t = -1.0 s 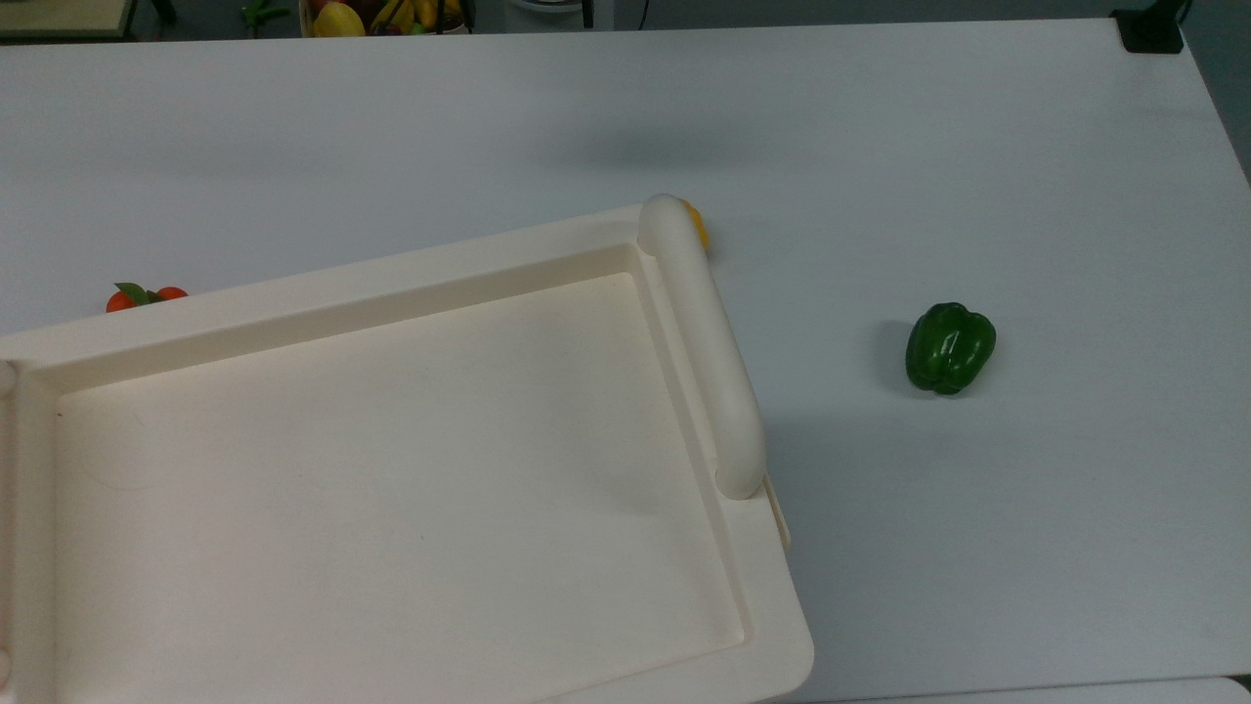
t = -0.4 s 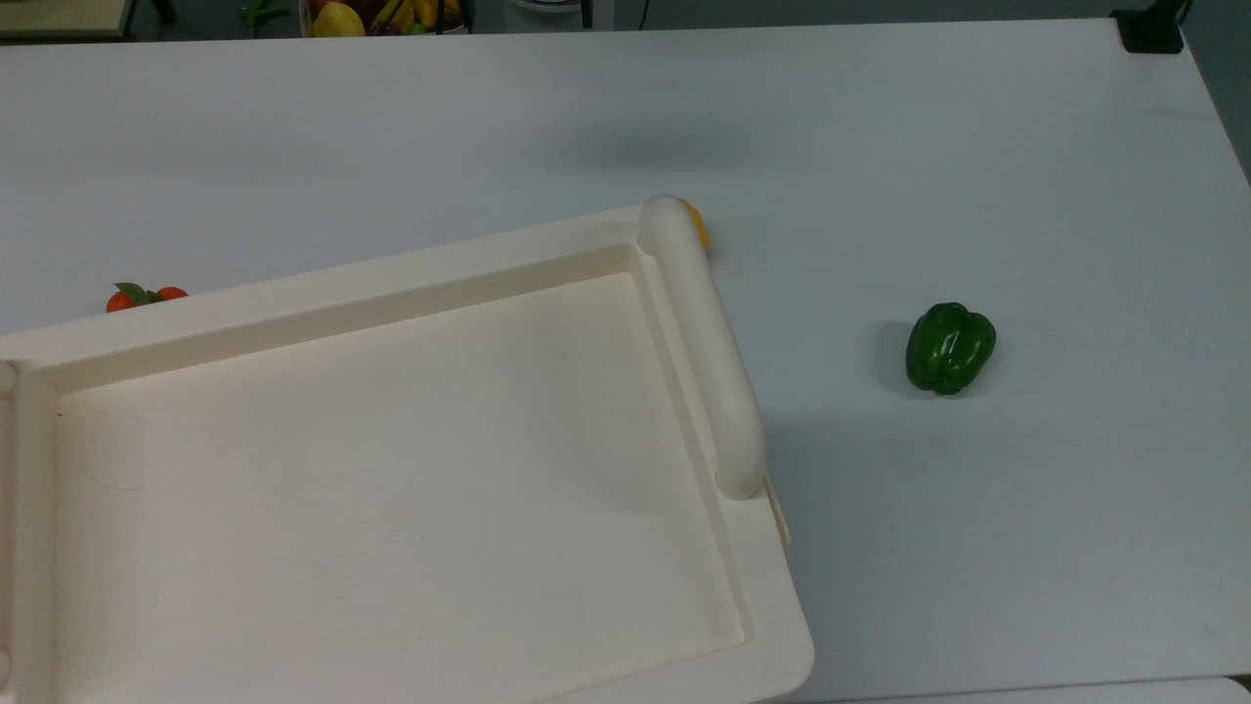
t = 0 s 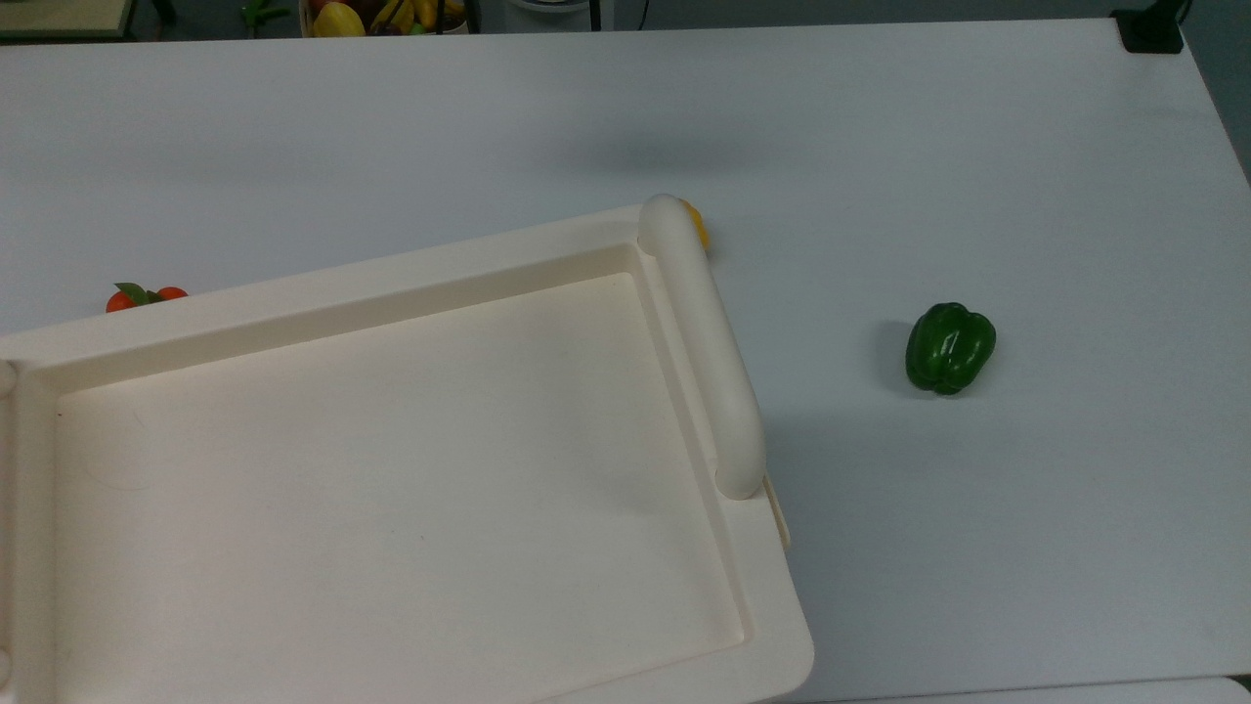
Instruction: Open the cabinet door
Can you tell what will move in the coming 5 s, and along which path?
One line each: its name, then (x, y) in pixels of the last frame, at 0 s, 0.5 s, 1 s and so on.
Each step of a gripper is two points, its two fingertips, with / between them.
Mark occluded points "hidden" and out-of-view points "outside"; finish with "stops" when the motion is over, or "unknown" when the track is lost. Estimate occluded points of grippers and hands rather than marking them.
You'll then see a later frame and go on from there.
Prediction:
gripper: (488, 24)/(597, 21) (471, 61)/(594, 53) (455, 96)/(591, 84) (452, 162)/(589, 153) (503, 240)/(588, 234) (518, 274)/(592, 269) (540, 309)/(612, 302) (543, 313)/(610, 308) (557, 315)/(580, 313) (556, 312)/(578, 310) (551, 301)/(574, 299)

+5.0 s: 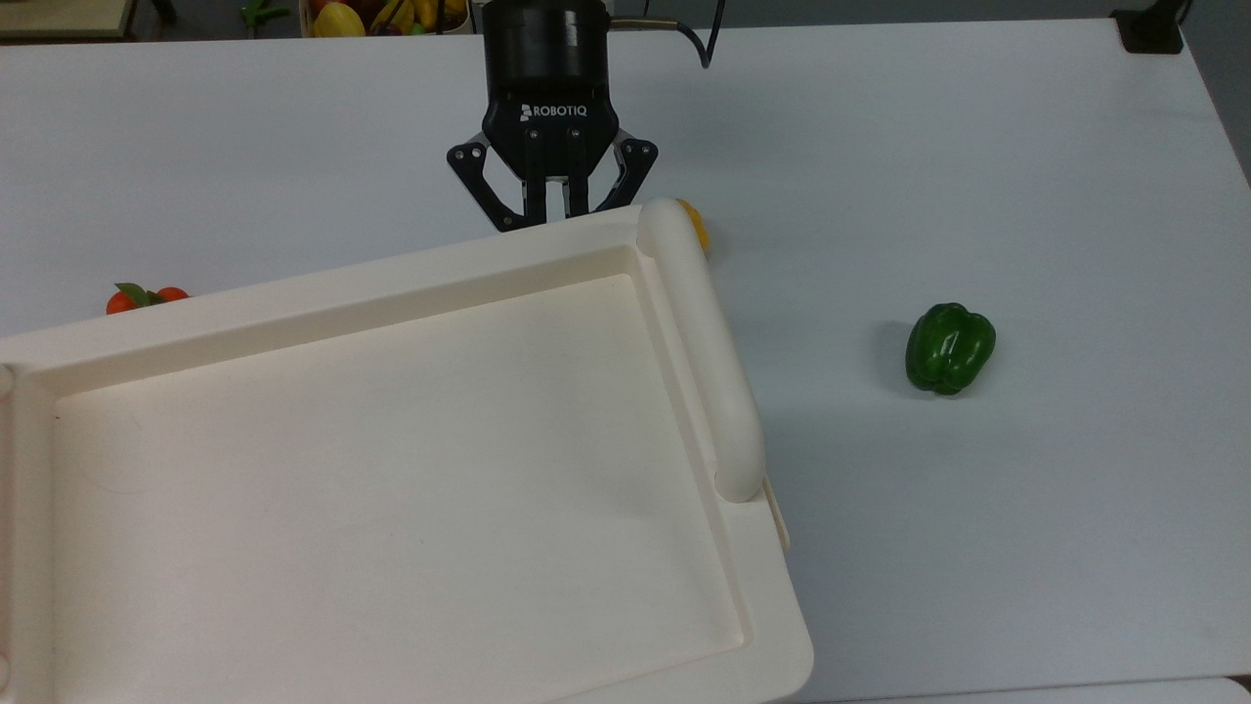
cream cabinet door: hidden hidden hidden (383, 324) (381, 321) (376, 313) (352, 282) (313, 252) (273, 232) (241, 224) (225, 223)
gripper: (551, 300)/(574, 298) (509, 268)/(564, 265) (425, 192)/(548, 193) (374, 158)/(513, 164) (444, 191)/(577, 199) (435, 235)/(561, 262) (378, 183)/(495, 226) (305, 127)/(417, 178) (248, 55)/(362, 104) outside/(321, 14) outside

